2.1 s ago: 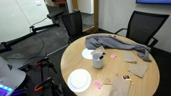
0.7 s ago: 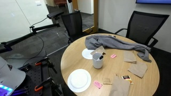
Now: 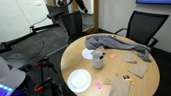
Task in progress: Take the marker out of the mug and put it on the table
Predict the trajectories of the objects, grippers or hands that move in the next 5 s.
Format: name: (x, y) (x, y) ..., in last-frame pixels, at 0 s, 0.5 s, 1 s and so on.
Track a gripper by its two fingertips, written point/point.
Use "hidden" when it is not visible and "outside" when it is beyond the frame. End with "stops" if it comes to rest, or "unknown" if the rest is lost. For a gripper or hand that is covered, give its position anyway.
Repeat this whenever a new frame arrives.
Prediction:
gripper: (87, 11)/(84, 5) (98, 21)/(96, 13) (104, 25)/(102, 17) (92, 35)/(94, 29) (91, 43)/(94, 36) (94, 47)/(97, 40) (94, 49)/(97, 42) (93, 52)/(97, 44) (94, 56)/(97, 49) (97, 57)/(99, 51) (100, 57)/(102, 52)

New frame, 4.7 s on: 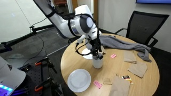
white marker with black cap: (99, 61) (99, 61) (99, 61) (99, 60) (98, 54) (95, 48) (90, 44) (83, 44) (78, 47) (77, 49) (75, 51)
gripper: (98, 57)/(100, 51) (101, 58)/(103, 52) (102, 57)/(103, 55) (102, 56)/(103, 54) (101, 49)/(101, 48) (97, 43)/(97, 41) (94, 36)/(94, 35) (87, 38)/(87, 36) (82, 40)/(82, 39) (82, 42)/(80, 41) (80, 44)/(79, 44)

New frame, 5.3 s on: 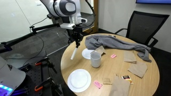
white marker with black cap: (75, 52) (73, 53) (74, 53) (75, 53) (76, 54) (77, 55) stops
gripper: (79, 45)/(78, 45) (77, 46)/(75, 46) (77, 46)/(75, 46) (78, 47)/(77, 47) (79, 48)/(77, 48) (80, 49)/(76, 49) (82, 47)/(75, 46) (84, 43)/(77, 43) (86, 41)/(78, 41) (86, 39)/(78, 38) (85, 35)/(78, 34)

